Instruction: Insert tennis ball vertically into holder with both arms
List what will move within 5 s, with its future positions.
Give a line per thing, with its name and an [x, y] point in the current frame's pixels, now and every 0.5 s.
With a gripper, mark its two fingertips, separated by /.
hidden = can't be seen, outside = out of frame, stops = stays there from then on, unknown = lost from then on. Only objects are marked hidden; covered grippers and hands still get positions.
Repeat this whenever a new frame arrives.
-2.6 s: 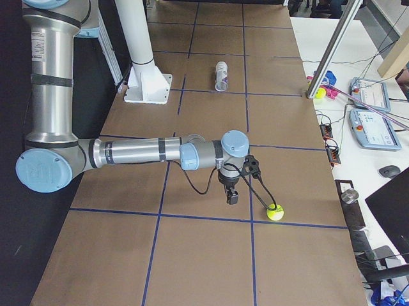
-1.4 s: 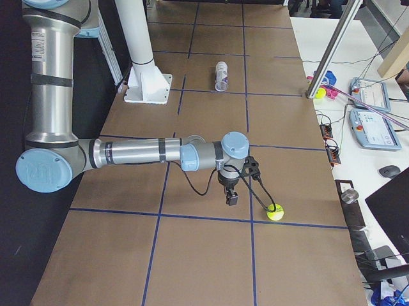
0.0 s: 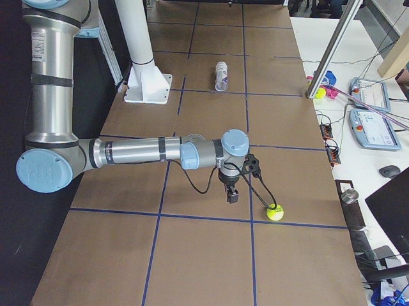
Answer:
robot's left gripper: [234, 3]/[229, 8] [242, 18]/[233, 22] [238, 41]/[227, 45] [231, 58]/[218, 62] [233, 68]/[219, 72] [229, 75]/[214, 77] [226, 79]/[212, 81] [226, 80]/[212, 83] [225, 82]/[212, 84] [227, 84]/[214, 87] [227, 84]/[215, 87]

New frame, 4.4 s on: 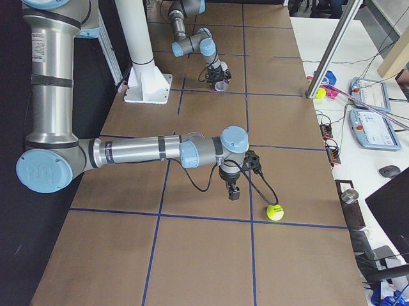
clear tennis ball can: [221, 76] [222, 77] [223, 78] [224, 78] [228, 75] [230, 72] [226, 71] [225, 73] [223, 74] stops
robot's left gripper: [226, 84]/[213, 87] [227, 84]/[215, 87] [227, 85]/[215, 88] [230, 87]/[220, 90] [240, 79]/[229, 86] [242, 71]/[231, 77] [234, 66]/[224, 71] [233, 66]/[224, 71] [232, 66]/[223, 71] [230, 69]/[221, 74] [229, 69]/[221, 74]
robot's right gripper: [224, 178]/[231, 197] [224, 178]/[231, 197] [224, 178]/[231, 197] [224, 177]/[231, 197] [225, 173]/[233, 191] [232, 155]/[239, 174] [241, 137]/[248, 154] [243, 129]/[251, 146] [245, 124]/[252, 139] [242, 126]/[248, 139] [241, 130]/[248, 143]

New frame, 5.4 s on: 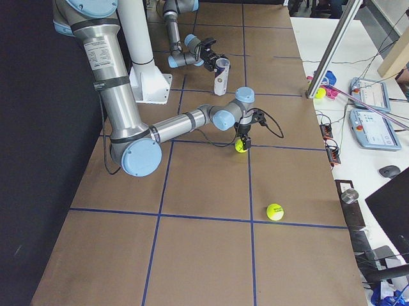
yellow tennis ball: [242, 145] [244, 136] [247, 127] [237, 93] [227, 57] [224, 55] [221, 55] [219, 66] [218, 87] [218, 91] [218, 91]
robot's right gripper: [238, 137]/[245, 149] [238, 140]/[244, 151] [245, 126]/[249, 135] [240, 82]/[241, 92] [227, 52]/[227, 62] [221, 48]/[221, 59] [220, 51]/[220, 61] [220, 50]/[219, 64] [223, 52]/[223, 66] [238, 85]/[239, 98] [250, 141]/[254, 154]

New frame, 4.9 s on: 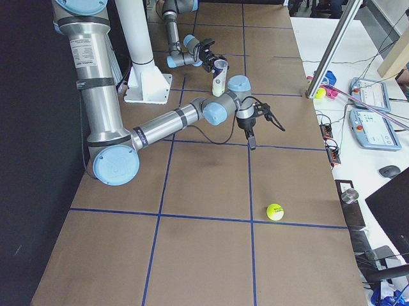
yellow tennis ball: [275, 212] [275, 212] [275, 212] [275, 212] [275, 212] [268, 179] [261, 143] [254, 107] [242, 84] [229, 65] [223, 55]
robot's right gripper: [248, 134]/[252, 147] [265, 180]/[270, 195] [274, 201]/[280, 216] [274, 200]/[281, 214] [270, 204]/[277, 219] [270, 209]/[276, 219] [283, 184]/[290, 193] [256, 110]/[259, 120] [223, 62]/[222, 72] [219, 51]/[218, 61] [223, 53]/[221, 62]

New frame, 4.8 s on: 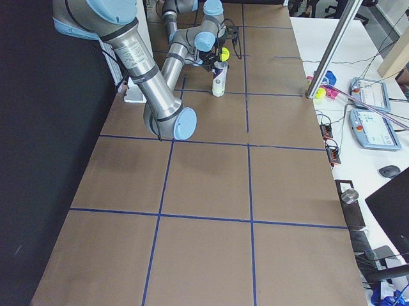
yellow tennis ball: [222, 54] [223, 58] [221, 66] [220, 73] [219, 79] stops
robot's left gripper: [228, 69]/[218, 74] [228, 69]/[218, 74] [228, 69]/[218, 74] [228, 69]/[217, 74] [228, 64]/[217, 69] [229, 54]/[217, 58] [240, 41]/[230, 46] [256, 38]/[248, 45] [258, 38]/[251, 45] [259, 31]/[255, 39] [254, 15]/[252, 22]
robot's right gripper: [221, 52]/[220, 61] [223, 54]/[222, 63] [222, 50]/[220, 64] [226, 48]/[224, 62] [232, 49]/[230, 64] [239, 55]/[237, 69] [250, 81]/[250, 96] [268, 114]/[272, 130] [278, 140]/[283, 157] [276, 149]/[281, 168] [266, 165]/[271, 186]

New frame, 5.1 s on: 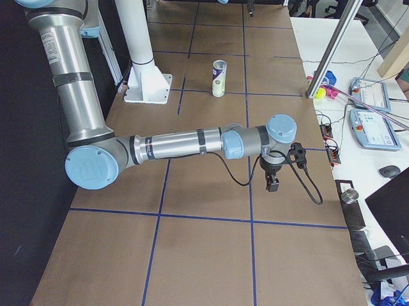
robot's left gripper: [251, 11]/[250, 17] outside/[240, 0] outside outside outside outside stops
robot's right gripper: [263, 168]/[268, 189] [246, 181]/[248, 203] [232, 189]/[234, 211] [230, 190]/[232, 212] [229, 192]/[230, 214] [222, 190]/[223, 212] [218, 189]/[221, 211] [220, 188]/[219, 210] stops

